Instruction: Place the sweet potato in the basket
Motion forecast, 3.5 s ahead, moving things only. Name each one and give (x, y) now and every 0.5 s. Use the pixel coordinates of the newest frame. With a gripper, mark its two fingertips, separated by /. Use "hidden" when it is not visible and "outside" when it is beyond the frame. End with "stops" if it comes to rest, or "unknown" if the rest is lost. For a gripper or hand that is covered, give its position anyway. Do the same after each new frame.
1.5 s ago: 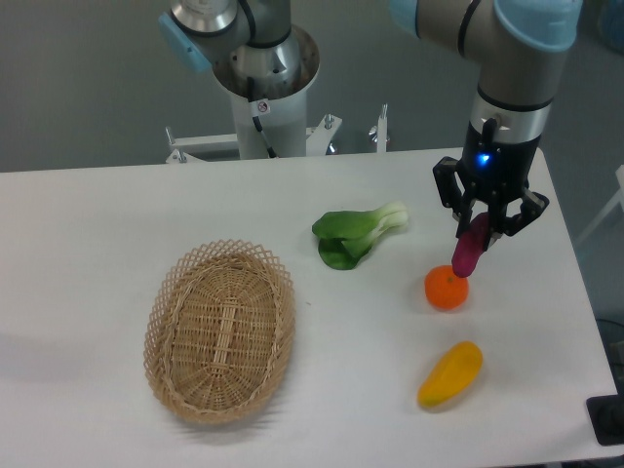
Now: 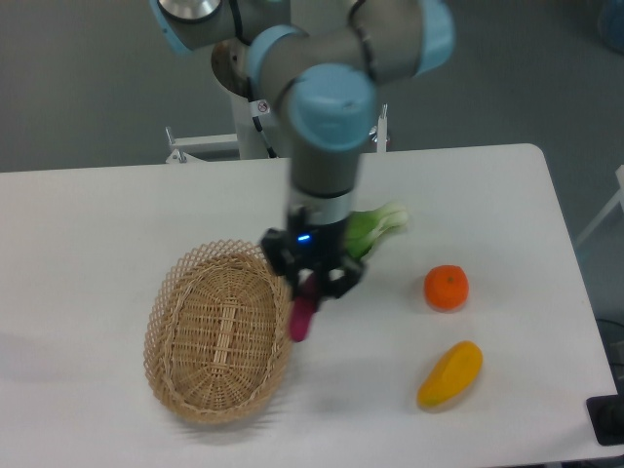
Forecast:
purple sweet potato: (304, 309) (248, 328) (205, 341) (207, 337) (209, 342) stops
gripper: (314, 303)/(303, 299) (224, 329)/(214, 325) (213, 334)/(204, 330) (212, 336)/(201, 330) (230, 343)/(186, 321) (259, 351)/(205, 336) (365, 310)/(305, 297) (419, 274)/(366, 246)

